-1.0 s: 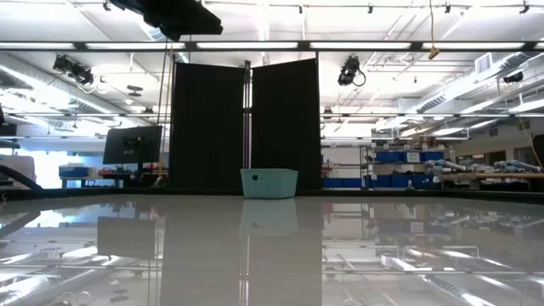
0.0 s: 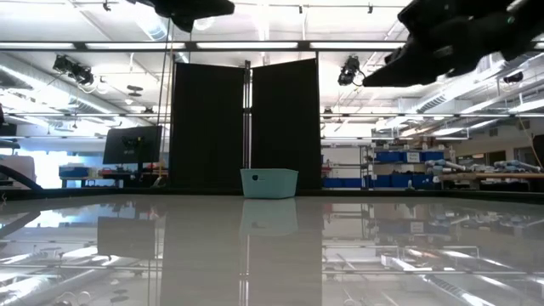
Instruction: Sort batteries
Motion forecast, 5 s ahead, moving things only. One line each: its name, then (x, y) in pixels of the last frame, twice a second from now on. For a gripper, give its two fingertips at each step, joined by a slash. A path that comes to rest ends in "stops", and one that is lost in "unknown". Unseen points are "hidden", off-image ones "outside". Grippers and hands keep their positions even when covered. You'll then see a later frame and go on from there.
robot's left gripper: (233, 12)/(233, 11) outside (229, 34)/(228, 33) (170, 35)/(170, 35) (142, 39)/(142, 38) (149, 63)/(149, 63) (153, 71)/(153, 71) (154, 77)/(153, 76) (154, 85)/(153, 85) (153, 100)/(153, 100) (154, 94)/(154, 93)
robot's right gripper: (366, 83)/(366, 83) (381, 89)/(381, 89) (391, 98)/(391, 98) (391, 94)/(391, 94) (391, 100)/(391, 100) (392, 102)/(392, 102) (394, 125)/(394, 125) (394, 106)/(394, 106) (410, 104)/(410, 104) (411, 111)/(411, 112) (411, 110)/(411, 111)

